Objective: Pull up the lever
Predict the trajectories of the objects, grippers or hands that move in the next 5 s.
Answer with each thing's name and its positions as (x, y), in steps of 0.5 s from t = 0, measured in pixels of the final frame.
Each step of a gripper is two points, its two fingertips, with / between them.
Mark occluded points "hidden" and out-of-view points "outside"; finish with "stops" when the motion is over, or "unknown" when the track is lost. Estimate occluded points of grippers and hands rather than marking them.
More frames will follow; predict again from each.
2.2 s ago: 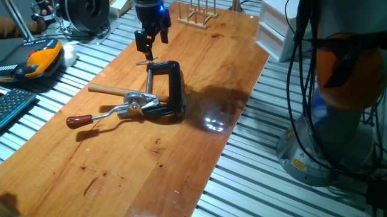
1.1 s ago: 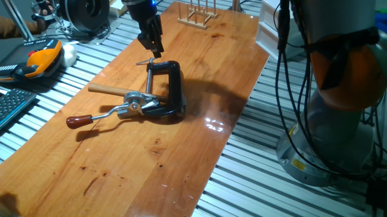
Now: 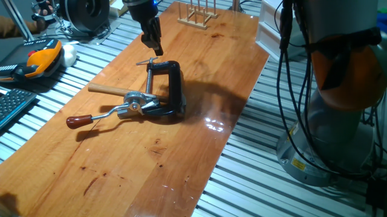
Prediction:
gripper: (159, 54)/(159, 54) (159, 55)/(159, 55) (159, 55)/(159, 55) (156, 55)/(156, 55) (137, 67)/(137, 67) (130, 84)/(130, 84) (123, 91)/(123, 91) (123, 91)/(123, 91) (104, 105)/(108, 97) (99, 109)/(103, 102) (101, 106)/(101, 106)

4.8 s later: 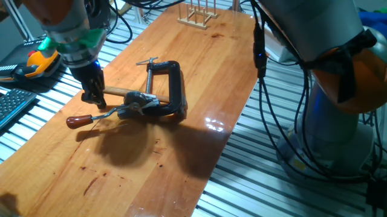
gripper: (101, 107)/(102, 104) (101, 106)/(101, 106) (99, 106)/(99, 105) (73, 114)/(77, 107) (62, 121)/(68, 110) (60, 124)/(66, 112) (60, 128)/(67, 111) (62, 129)/(70, 112) (66, 129)/(72, 115) (69, 127)/(73, 116) (68, 126)/(72, 116)

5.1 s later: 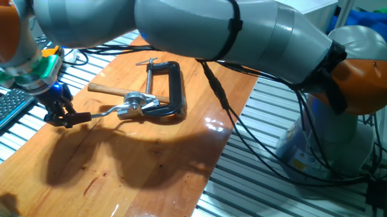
metal lever with red-brown handle: (118, 108) (117, 108) (118, 107) (119, 106) (120, 105) (121, 104) (122, 104) (123, 103) (126, 101) stops
hammer with wooden handle: (135, 95) (135, 95) (136, 94) (136, 93) (137, 92) (138, 91) (138, 90) (139, 90) stops
gripper: (66, 125)/(70, 115) (65, 120)/(69, 110) (65, 117)/(69, 106) (68, 115)/(72, 104) (69, 114)/(73, 103) (70, 112)/(75, 101) (70, 112)/(75, 101) (71, 111)/(75, 100) (76, 107)/(80, 97) stops

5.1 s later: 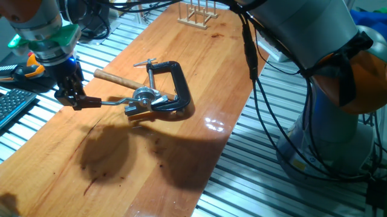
metal lever with red-brown handle: (126, 101) (127, 101) (126, 102) (122, 104) (115, 108) stops
black C-clamp: (169, 87) (170, 87) (169, 87) (167, 89) (162, 92) stops
hammer with wooden handle: (140, 87) (141, 87) (140, 87) (137, 89) (132, 92) stops
gripper: (77, 107)/(81, 96) (78, 106)/(82, 96) (76, 107)/(81, 97) (71, 110)/(76, 100) (62, 113)/(67, 103) (59, 114)/(65, 104) (61, 114)/(66, 104) (61, 114)/(66, 103) (62, 115)/(68, 104) (60, 116)/(67, 103) (65, 114)/(71, 101)

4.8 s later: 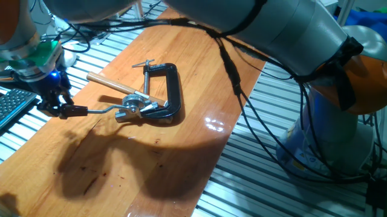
metal lever with red-brown handle: (115, 108) (115, 108) (115, 108) (115, 108) (114, 108) (113, 108) (109, 108) (109, 107) (111, 106) (108, 109) (106, 110)
black C-clamp: (162, 92) (162, 92) (162, 92) (162, 92) (162, 92) (161, 92) (158, 94) (158, 95) (159, 95) (158, 96) (156, 97)
gripper: (61, 116)/(67, 103) (71, 113)/(77, 100) (76, 115)/(79, 105) (73, 117)/(78, 104) (74, 117)/(79, 105) (75, 117)/(79, 108) (69, 113)/(73, 105) (69, 112)/(73, 103) (72, 110)/(76, 101) (68, 114)/(72, 106) (66, 116)/(70, 107)

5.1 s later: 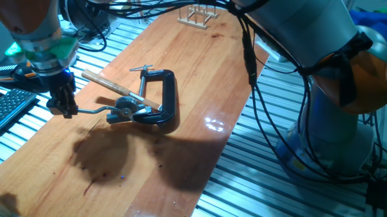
metal lever with red-brown handle: (106, 110) (109, 108) (111, 107) (110, 108) (106, 112) (102, 114) (101, 116) (100, 118) stops
hammer with wooden handle: (126, 93) (131, 89) (131, 89) (130, 90) (127, 93) (124, 95) (124, 96) (123, 97) (122, 98) (122, 100) (121, 102)
gripper: (66, 115)/(70, 107) (70, 111)/(74, 103) (72, 109)/(76, 101) (73, 109)/(78, 101) (65, 116)/(70, 107) (61, 118)/(66, 110) (59, 119)/(65, 111) (56, 122)/(64, 110) (56, 121)/(68, 107) (59, 122)/(68, 111) (62, 120)/(69, 108)

